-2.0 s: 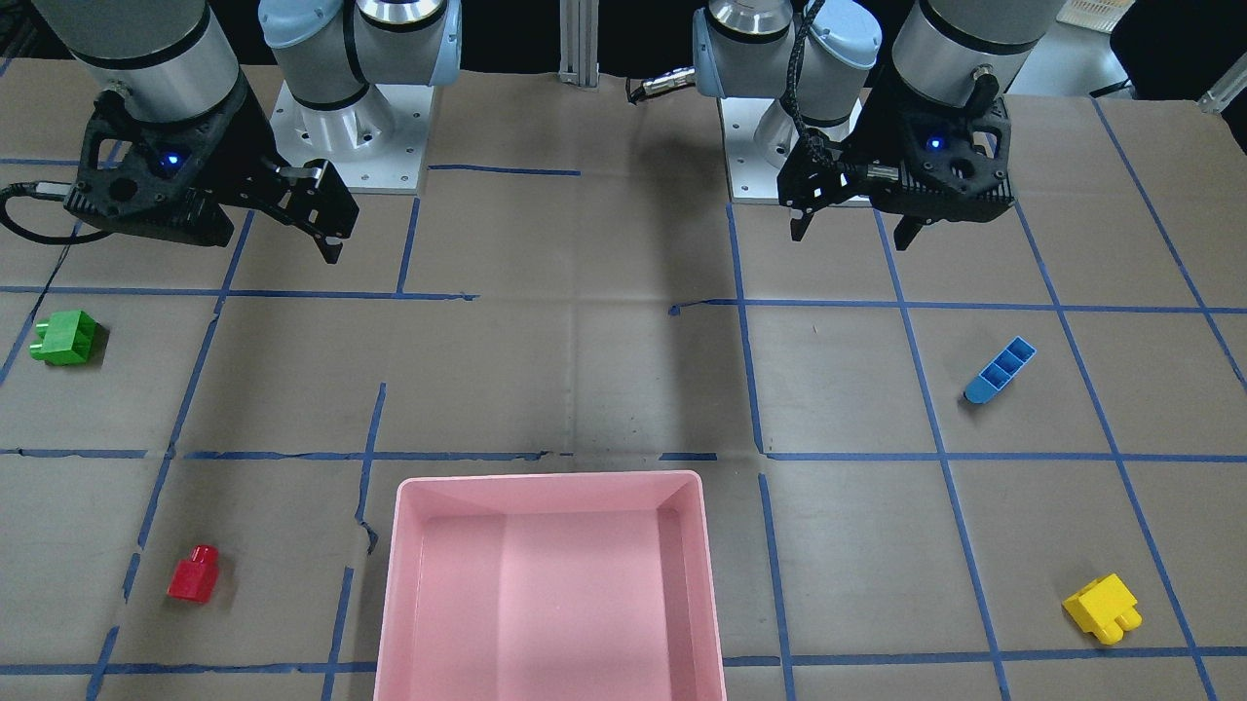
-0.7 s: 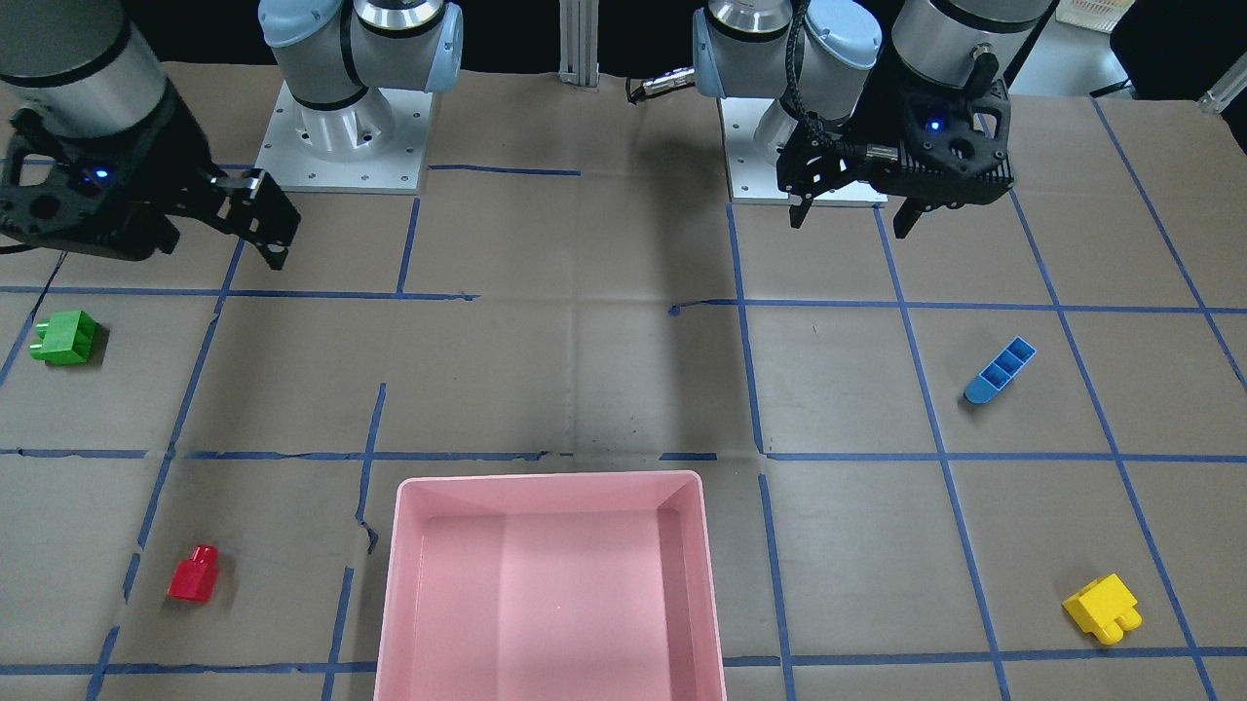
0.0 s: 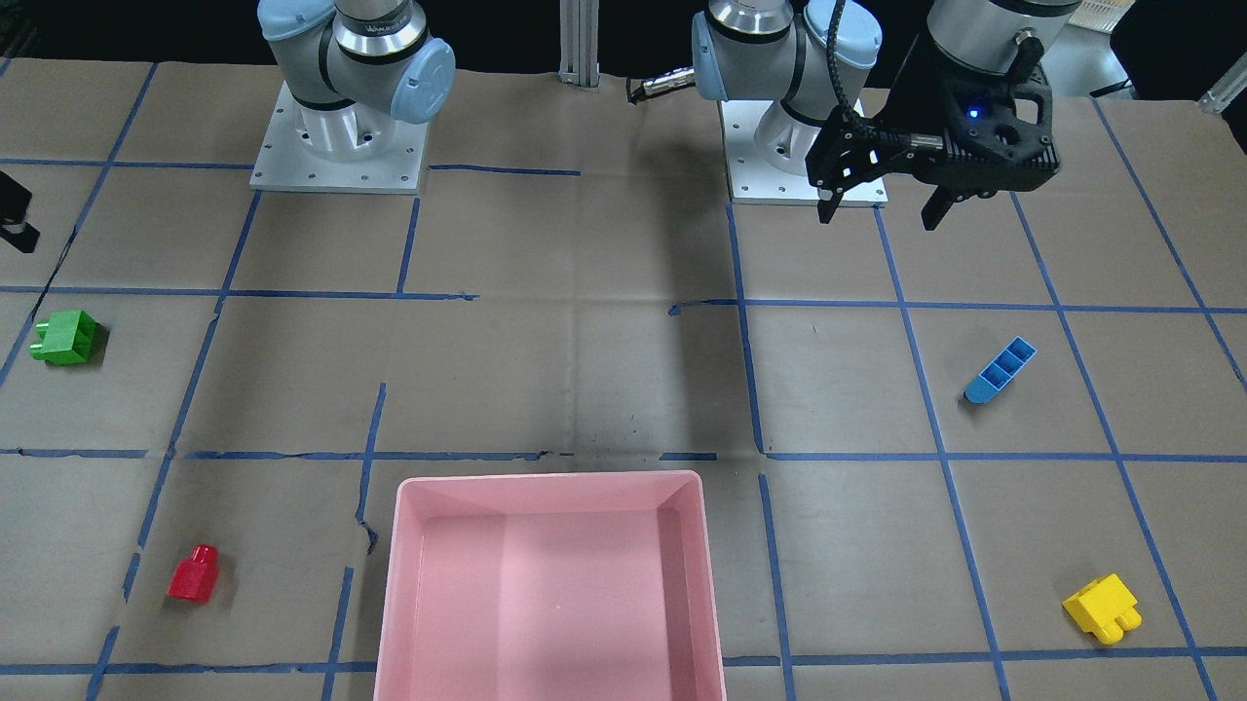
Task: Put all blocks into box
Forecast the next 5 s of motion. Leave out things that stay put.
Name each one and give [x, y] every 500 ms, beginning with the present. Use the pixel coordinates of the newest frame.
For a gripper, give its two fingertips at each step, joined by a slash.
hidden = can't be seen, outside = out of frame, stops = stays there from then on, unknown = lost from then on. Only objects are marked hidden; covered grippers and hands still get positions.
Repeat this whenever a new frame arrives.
green block: [64, 339] [64, 339] [64, 339] [64, 339] [64, 339] [63, 342] [62, 343] [62, 343] [62, 343] [52, 349] [33, 360]
long blue block: [1000, 370] [1000, 370] [1000, 370] [1000, 370] [1000, 370] [1000, 370] [985, 386] [960, 415] [934, 444] [879, 482] [795, 529]
robot's left gripper: [925, 218]/[831, 212] [955, 188]/[873, 192] [985, 220]/[915, 229] [1009, 265]/[950, 255] [1045, 330]/[984, 291] [1032, 375]/[978, 333] [1011, 389]/[976, 358] [1010, 393]/[989, 375] [959, 448]/[936, 424] [839, 517]/[806, 500] [698, 545]/[665, 534]
robot's right gripper: [17, 243]/outside outside outside [41, 276]/outside [76, 319]/[4, 318] [97, 342]/[27, 343] [92, 350]/[20, 350] [94, 345]/[23, 344] [100, 343]/[31, 343] [87, 342]/[41, 341] [36, 342]/outside

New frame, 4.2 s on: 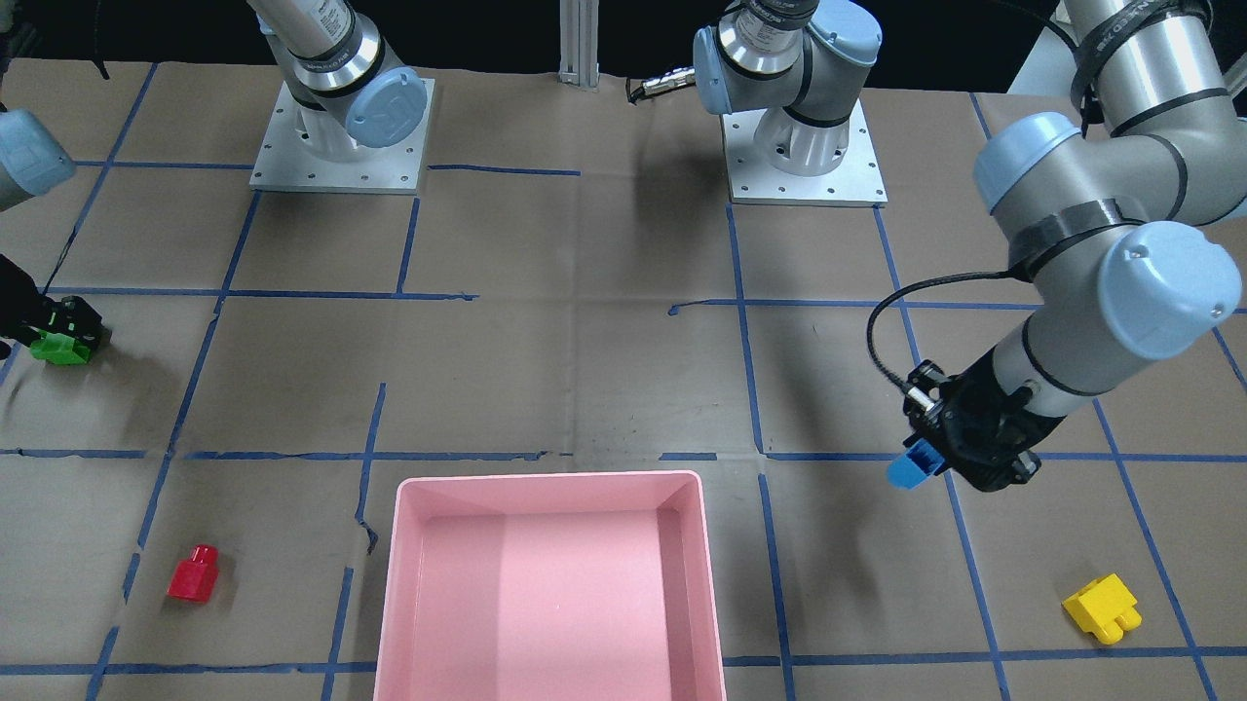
green block: [62, 343] [43, 354] [23, 366] [3, 377] [152, 439] [310, 505] [433, 559] [436, 577] [440, 595] [442, 609] [442, 609]
long blue block: [922, 458] [837, 505] [753, 552] [669, 599] stops
robot's left gripper: [904, 481]/[877, 459] [769, 532]/[735, 520] [684, 561]/[640, 548] [765, 561]/[675, 536] [945, 531]/[858, 485] [1107, 518]/[1024, 462] [1145, 546]/[1072, 489] [1165, 577]/[1098, 518] [1162, 601]/[1098, 536] [1151, 629]/[1092, 561] [1128, 635]/[1073, 567]
robot's right gripper: [93, 345]/[44, 344] [74, 340]/[26, 339] outside [13, 386]/outside [206, 444]/[142, 442] [427, 522]/[363, 523] [503, 572]/[445, 574] [519, 582]/[449, 584] [510, 583]/[417, 583] [349, 596]/[247, 589] [167, 552]/[69, 552]

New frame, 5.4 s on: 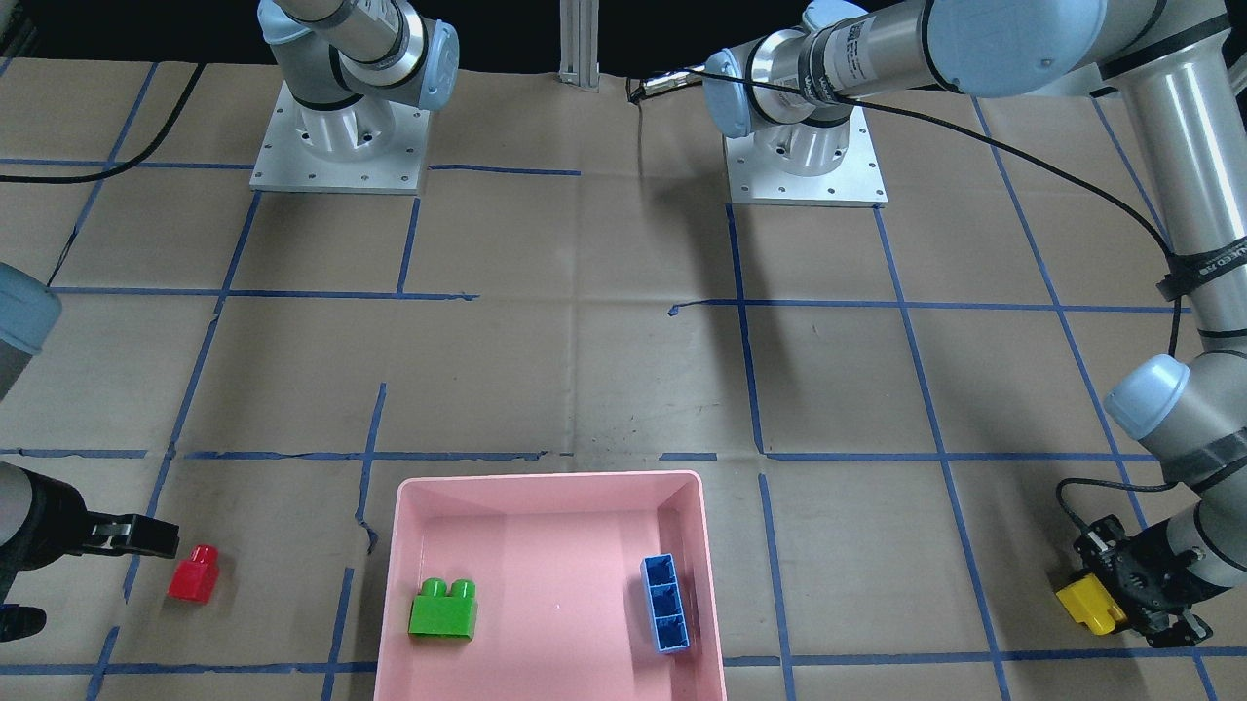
small red block: [193, 574] [193, 574] [193, 574] [172, 581] [149, 587] [163, 585] [203, 575] [242, 566] [333, 582] [431, 602] [515, 626]
yellow block: [1095, 602] [1067, 580] [1040, 558] [909, 554] [775, 550] [680, 554] [614, 563] [548, 571] stops
robot's left gripper: [1121, 630]/[1075, 571] [1117, 612]/[1082, 566] [1062, 577]/[1023, 530] [939, 551]/[886, 519] [756, 547]/[699, 537] [664, 551]/[588, 545] [671, 492]/[582, 485] [755, 366]/[659, 357] [808, 252]/[704, 241] [850, 259]/[746, 251] [918, 266]/[813, 266]
robot's right gripper: [174, 550]/[89, 546] [209, 566]/[134, 556] [219, 569]/[154, 558] [205, 571]/[178, 567] [176, 579]/[144, 575] [145, 557]/[108, 554] [154, 550]/[117, 547] [253, 549]/[216, 546] [447, 579]/[412, 575] [519, 602]/[466, 596] [532, 596]/[442, 587]

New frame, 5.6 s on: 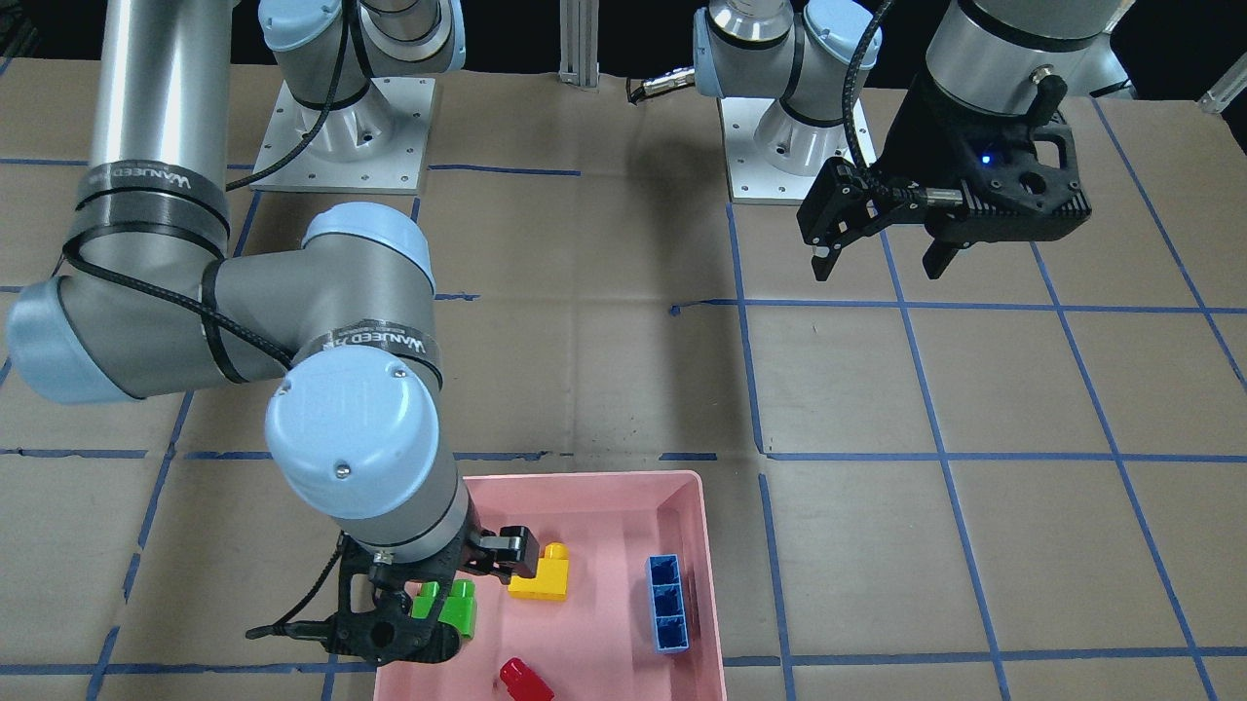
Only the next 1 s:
robot's right gripper: [479, 549]/[382, 540] [353, 432]/[249, 430] [344, 286]/[243, 283]

